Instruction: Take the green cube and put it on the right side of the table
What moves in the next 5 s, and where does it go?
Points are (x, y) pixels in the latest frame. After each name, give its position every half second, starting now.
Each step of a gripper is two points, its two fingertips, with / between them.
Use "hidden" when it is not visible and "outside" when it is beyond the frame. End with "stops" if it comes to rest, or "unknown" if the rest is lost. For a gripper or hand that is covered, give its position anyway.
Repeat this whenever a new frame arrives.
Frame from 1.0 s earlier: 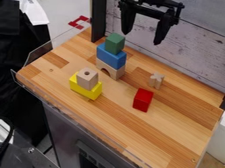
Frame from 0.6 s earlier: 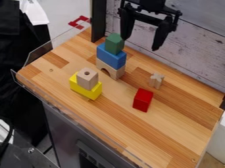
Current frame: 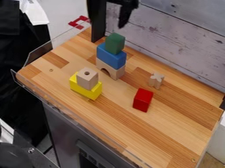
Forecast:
green cube: (115, 43) (115, 43) (115, 43) (115, 43) (115, 43) (113, 43) (111, 36) (133, 56) (154, 76) (173, 93) (177, 100)
black robot gripper: (92, 21)/(121, 28) (86, 31)/(113, 39) (89, 34)/(116, 43) (91, 38)/(118, 46) (94, 42)/(121, 50) (101, 44)/(121, 50) (100, 39)/(118, 45) (120, 59)/(140, 66) (141, 79)/(161, 88) (159, 96)/(181, 106) (163, 102)/(185, 113)

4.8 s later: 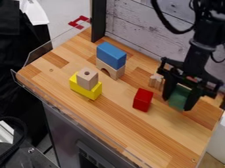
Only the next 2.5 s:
green cube: (179, 98) (174, 104) (170, 109) (169, 113) (170, 113) (171, 113)
black robot gripper: (165, 100)/(187, 110) (160, 106)/(181, 116) (157, 111)/(177, 121) (157, 115)/(177, 124) (155, 110)/(181, 121) (154, 105)/(185, 118)

